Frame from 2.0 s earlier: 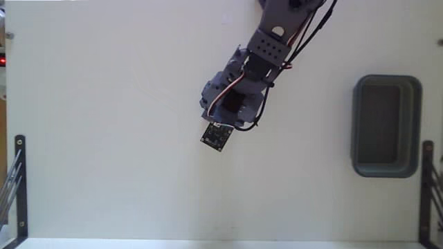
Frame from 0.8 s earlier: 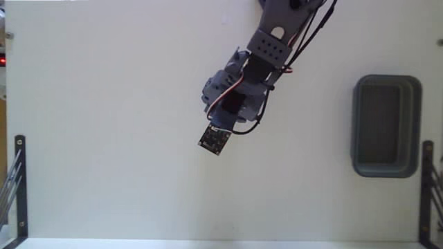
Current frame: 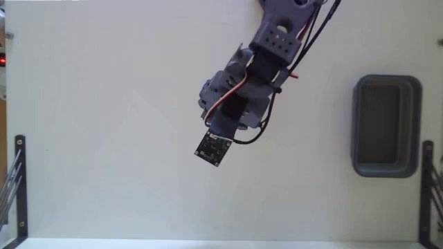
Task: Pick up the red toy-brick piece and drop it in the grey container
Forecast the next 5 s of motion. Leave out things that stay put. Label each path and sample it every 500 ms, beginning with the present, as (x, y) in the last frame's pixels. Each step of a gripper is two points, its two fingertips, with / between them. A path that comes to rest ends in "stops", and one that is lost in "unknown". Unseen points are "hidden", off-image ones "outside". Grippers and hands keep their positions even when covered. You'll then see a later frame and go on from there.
red toy-brick piece: hidden hidden hidden hidden hidden (320, 119) (342, 115) (368, 109) (377, 107) (378, 107) (381, 109)
gripper: (223, 128)/(223, 128) (223, 130)/(223, 130) (223, 130)/(223, 130) (238, 139)/(238, 139) (275, 155)/(275, 155) (323, 162)/(323, 162) (371, 157)/(371, 157) (406, 144)/(406, 144) (417, 139)/(417, 139) (417, 139)/(417, 139) (419, 136)/(376, 84)

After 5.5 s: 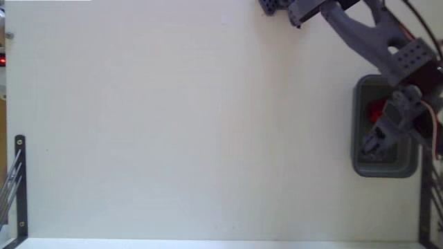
gripper: (419, 136)/(376, 84) (419, 136)/(376, 84) (419, 137)/(376, 84) (416, 138)/(374, 85) (390, 139)/(357, 83) (359, 134)/(336, 75) (330, 124)/(318, 65) (310, 113)/(306, 55) (303, 107)/(303, 51) stops

